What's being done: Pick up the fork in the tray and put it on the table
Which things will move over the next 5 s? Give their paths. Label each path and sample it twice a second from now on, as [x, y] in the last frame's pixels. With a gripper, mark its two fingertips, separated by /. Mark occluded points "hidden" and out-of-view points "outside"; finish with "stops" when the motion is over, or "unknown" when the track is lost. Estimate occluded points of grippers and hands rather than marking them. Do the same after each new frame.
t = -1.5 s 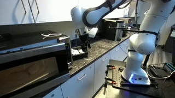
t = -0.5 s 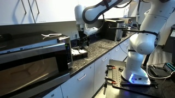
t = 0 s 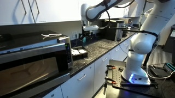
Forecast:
gripper: [89, 41]/[82, 43] [91, 40]/[83, 41] [90, 41]/[83, 42] [90, 45]/[83, 45] [89, 46]/[82, 46] [86, 48]/[83, 48] [83, 50]/[83, 50] [82, 50]/[80, 50] [81, 51]/[79, 51] [79, 51]/[77, 52] [80, 52]/[77, 53]

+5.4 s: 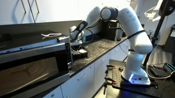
white plastic fork: [77, 52] [77, 50] [78, 49] [79, 47] [85, 45] [90, 44] [95, 44] [98, 45] [99, 46] [101, 45] [102, 44]
gripper: [79, 53]/[78, 53] [77, 52]/[77, 52] [75, 48]/[75, 48] [79, 46]/[79, 46] [85, 43]/[85, 43] [91, 42]/[91, 43] [95, 43]/[95, 44] [99, 45]/[99, 45] [99, 46]/[99, 46] [102, 45]/[101, 45] [102, 44]/[102, 44]

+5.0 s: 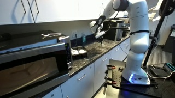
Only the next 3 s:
white plastic fork: [102, 44] [100, 46] [98, 47] [97, 48] stops
gripper: [102, 44]/[102, 44] [99, 45]/[99, 45] [97, 45]/[97, 45] [96, 47]/[96, 47] [96, 48]/[96, 48] [97, 47]/[95, 48] [96, 44]/[92, 47]

